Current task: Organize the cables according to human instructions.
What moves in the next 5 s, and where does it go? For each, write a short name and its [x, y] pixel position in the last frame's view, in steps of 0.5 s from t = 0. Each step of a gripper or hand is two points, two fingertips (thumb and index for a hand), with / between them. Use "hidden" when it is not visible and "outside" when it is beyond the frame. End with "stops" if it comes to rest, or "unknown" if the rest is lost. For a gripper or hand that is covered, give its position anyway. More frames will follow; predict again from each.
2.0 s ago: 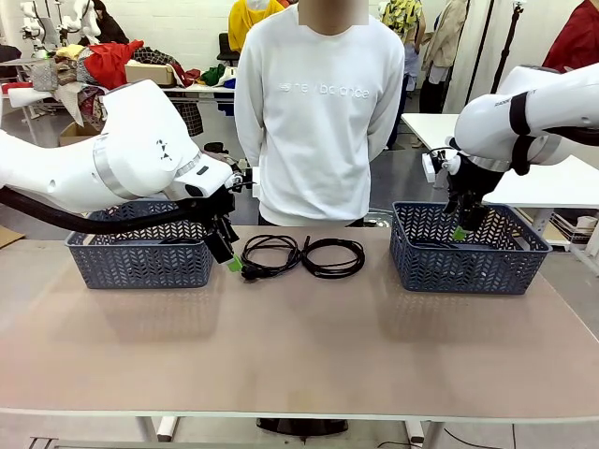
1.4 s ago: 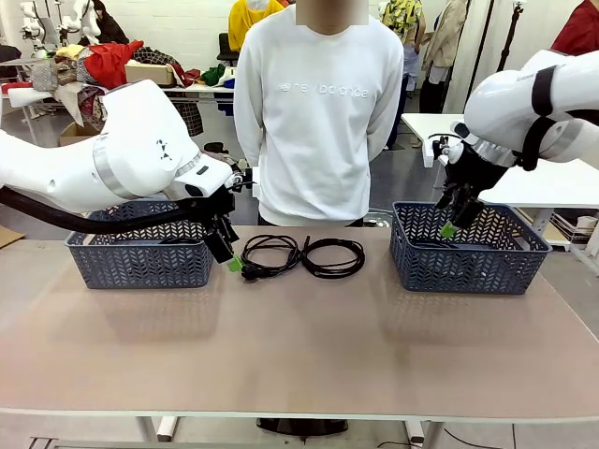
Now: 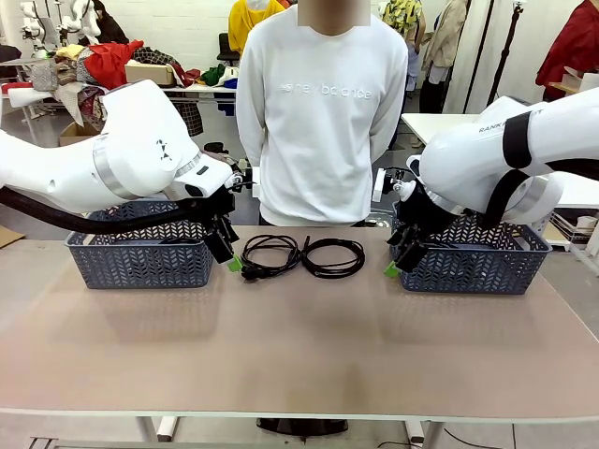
left gripper: [237, 270]/[233, 256] [237, 270]/[233, 256] [237, 270]/[233, 256] [237, 270]/[233, 256] [237, 270]/[233, 256] [249, 266]/[245, 251] [273, 263]/[268, 248] [281, 263]/[276, 247] [285, 263]/[280, 247] [286, 269]/[281, 252] [287, 274]/[282, 257]
hand on the left: outside [206, 169]/[189, 180] [188, 183]/[173, 196] [179, 196]/[166, 212] [180, 197]/[169, 214] [181, 197]/[169, 214] [181, 197]/[169, 215] [182, 197]/[171, 214] stops

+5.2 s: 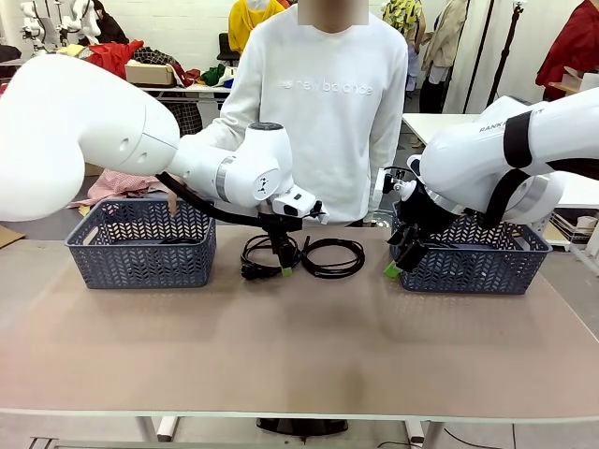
black power cord with plug: [271, 257] [271, 257] [271, 257] [271, 257] [275, 255] [273, 245] [266, 213] [228, 188] [187, 193] [155, 208] [159, 211]
left gripper: [287, 276]/[283, 259] [287, 278]/[283, 262] [287, 279]/[284, 265] [286, 281]/[285, 268] [285, 276]/[285, 271] [284, 263]/[283, 259] [276, 231]/[275, 228] [235, 207]/[235, 204] [194, 211]/[194, 208] [165, 225]/[166, 222] [169, 227]/[169, 223]

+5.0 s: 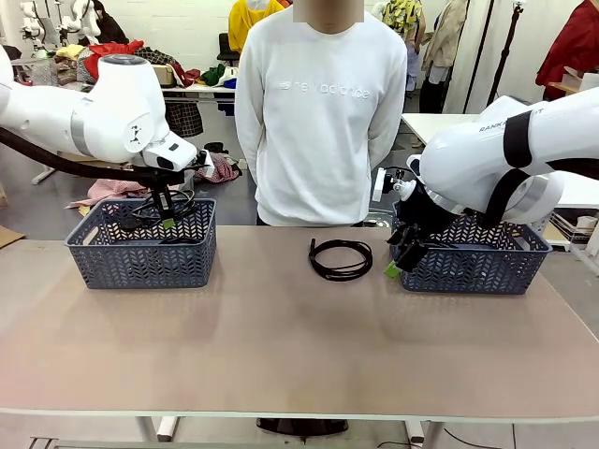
black power cord with plug: [159, 211] [163, 246] stops
left gripper: [169, 227]/[169, 223] [170, 230]/[172, 218] [175, 231]/[176, 219] [179, 232]/[180, 220] [185, 233]/[184, 221] [196, 232]/[194, 220] [215, 236]/[212, 224] [237, 255]/[235, 244] [239, 273]/[242, 263] stops

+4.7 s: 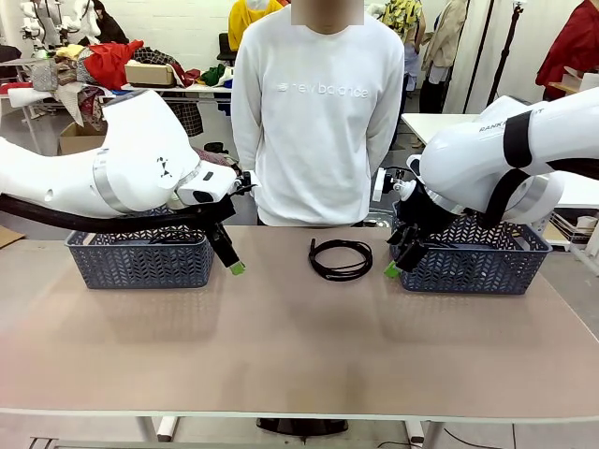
left gripper: [238, 274]/[241, 265] [238, 274]/[241, 265] [238, 274]/[241, 265] [238, 274]/[241, 265] [238, 274]/[241, 265] [259, 259]/[238, 244] [289, 254]/[258, 241] [302, 253]/[270, 241] [304, 253]/[272, 241] [313, 257]/[277, 251] [331, 261]/[293, 258]
hand on the left: outside outside [171, 201]/[155, 217] [174, 203]/[160, 219] [175, 204]/[162, 221] [176, 205]/[164, 222] stops

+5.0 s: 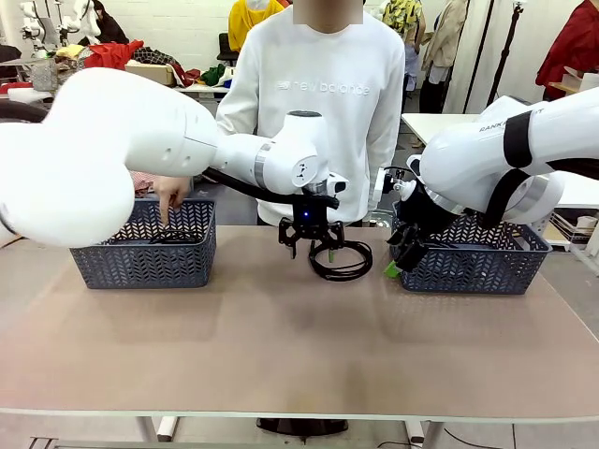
coiled black cable: [341, 260] [341, 260] [341, 260] [341, 260] [341, 260] [341, 260] [341, 260] [341, 260] [341, 259] [343, 257] [328, 237]
left gripper: [331, 261]/[293, 258] [335, 262]/[297, 260] [334, 261]/[295, 260] [331, 261]/[294, 264] [330, 261]/[295, 268] [331, 260]/[297, 268] [332, 259]/[300, 268] [328, 262]/[303, 269] [321, 265]/[308, 269] [317, 264]/[312, 266] [303, 245]/[296, 246]
hand on the left: [176, 208]/[166, 225] [178, 208]/[168, 226] [179, 207]/[170, 226] [179, 207]/[169, 226] [178, 207]/[169, 225] [178, 207]/[169, 225] [178, 208]/[168, 225] [178, 208]/[168, 225] [176, 206]/[167, 224] [174, 204]/[165, 222] [261, 206]/[259, 216]

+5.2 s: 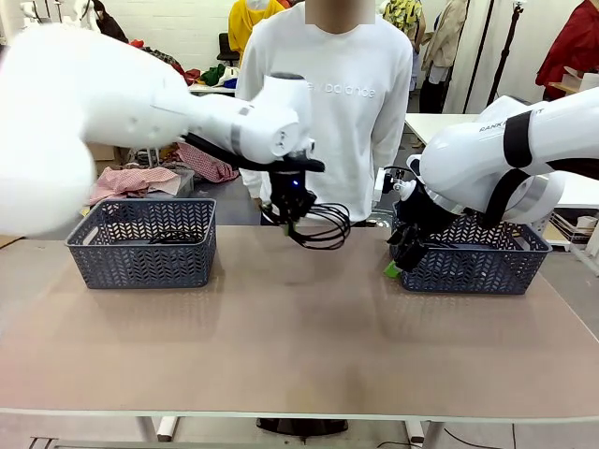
coiled black cable: [318, 225] [275, 210] [264, 212] [249, 212] [228, 209] [202, 205] [164, 200] [159, 208] [159, 222] [158, 236] [158, 245]
left gripper: [293, 233]/[286, 235] [245, 218]/[240, 220] [234, 219]/[228, 222] [219, 218]/[213, 221] [199, 214]/[193, 217] [174, 211]/[167, 213] [134, 209]/[127, 212] [131, 214]/[123, 217] [138, 211]/[120, 215] [145, 208]/[117, 213] [149, 207]/[115, 212]

